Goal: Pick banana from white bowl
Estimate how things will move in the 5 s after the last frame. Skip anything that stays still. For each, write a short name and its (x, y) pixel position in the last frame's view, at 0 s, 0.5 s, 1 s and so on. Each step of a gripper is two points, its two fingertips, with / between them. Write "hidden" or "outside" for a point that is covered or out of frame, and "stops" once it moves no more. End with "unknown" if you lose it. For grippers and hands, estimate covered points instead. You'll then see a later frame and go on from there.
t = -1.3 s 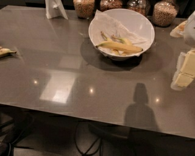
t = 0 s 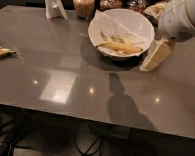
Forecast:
robot gripper: (143, 70)/(146, 12) (135, 62)/(139, 7) (126, 55)/(131, 2) (122, 49)/(127, 13) (121, 47)/(125, 19) (121, 46)/(122, 30) (119, 48)/(121, 36) (118, 52)/(120, 39) (117, 55)/(119, 41) (117, 55)/(119, 41) (118, 52)/(119, 41)

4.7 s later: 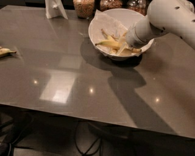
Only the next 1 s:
robot gripper: (118, 55)/(119, 42) (118, 51)/(120, 40) (119, 48)/(120, 38)

